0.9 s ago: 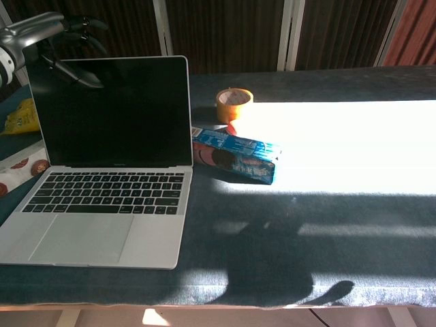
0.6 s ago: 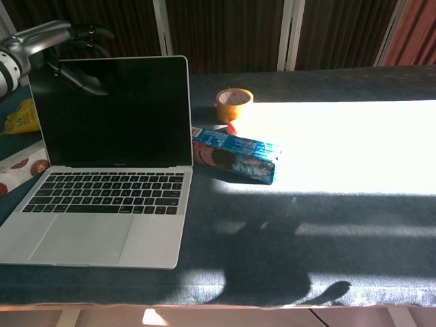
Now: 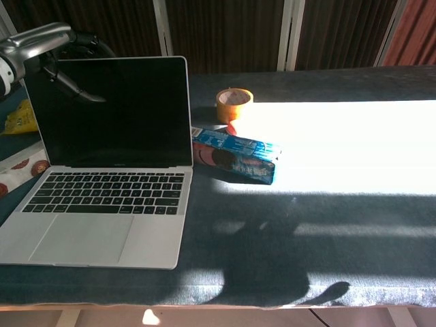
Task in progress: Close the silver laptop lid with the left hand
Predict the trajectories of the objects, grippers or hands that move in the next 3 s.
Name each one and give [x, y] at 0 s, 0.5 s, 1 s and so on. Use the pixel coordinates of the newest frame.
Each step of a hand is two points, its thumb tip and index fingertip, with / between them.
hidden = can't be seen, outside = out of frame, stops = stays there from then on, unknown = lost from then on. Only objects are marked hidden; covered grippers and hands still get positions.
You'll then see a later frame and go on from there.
silver laptop: [102, 166] [98, 170] [92, 196] [92, 220] stops
left robot hand: [104, 100]/[116, 60] [87, 112]/[105, 69] [58, 168]/[82, 124] [27, 243]/[64, 190] [17, 305]/[72, 241] [10, 326]/[77, 255] [0, 262]/[52, 195]

